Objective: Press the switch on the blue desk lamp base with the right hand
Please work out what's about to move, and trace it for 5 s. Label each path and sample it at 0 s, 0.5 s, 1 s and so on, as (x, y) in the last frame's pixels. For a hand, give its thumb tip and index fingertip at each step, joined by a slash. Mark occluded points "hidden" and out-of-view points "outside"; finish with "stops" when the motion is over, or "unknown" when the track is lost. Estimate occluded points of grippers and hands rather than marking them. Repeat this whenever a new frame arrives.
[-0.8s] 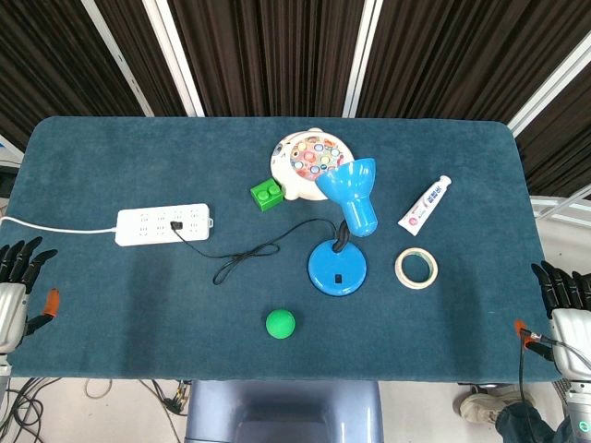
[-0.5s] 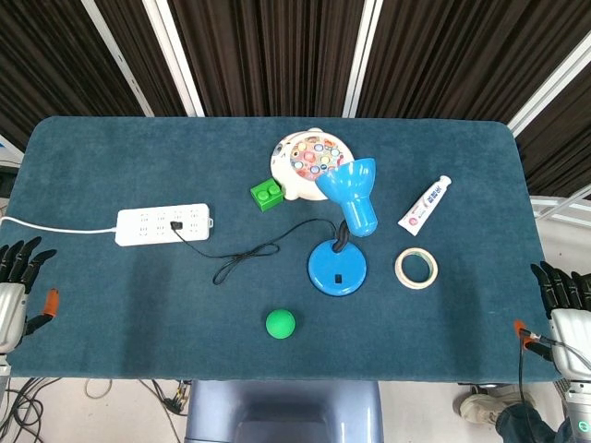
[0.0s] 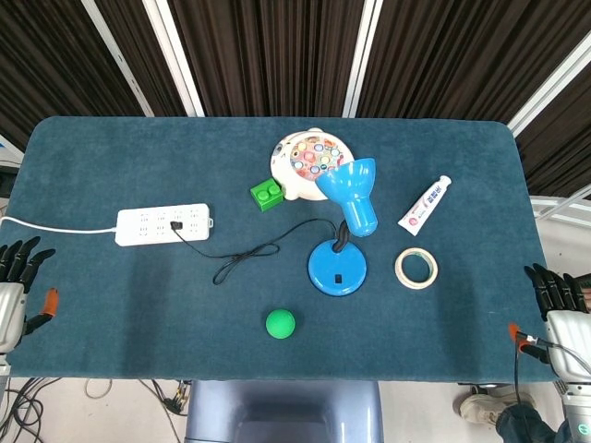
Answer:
right robot hand: (512, 324)/(525, 268) (467, 327)/(464, 279) (420, 327)/(407, 284) (374, 322)/(360, 281) (354, 321)/(338, 278) (350, 319)/(338, 278) (349, 319)/(338, 278) (353, 323)/(338, 278) (356, 325)/(338, 281) (364, 309)/(354, 266) (424, 313)/(421, 261)

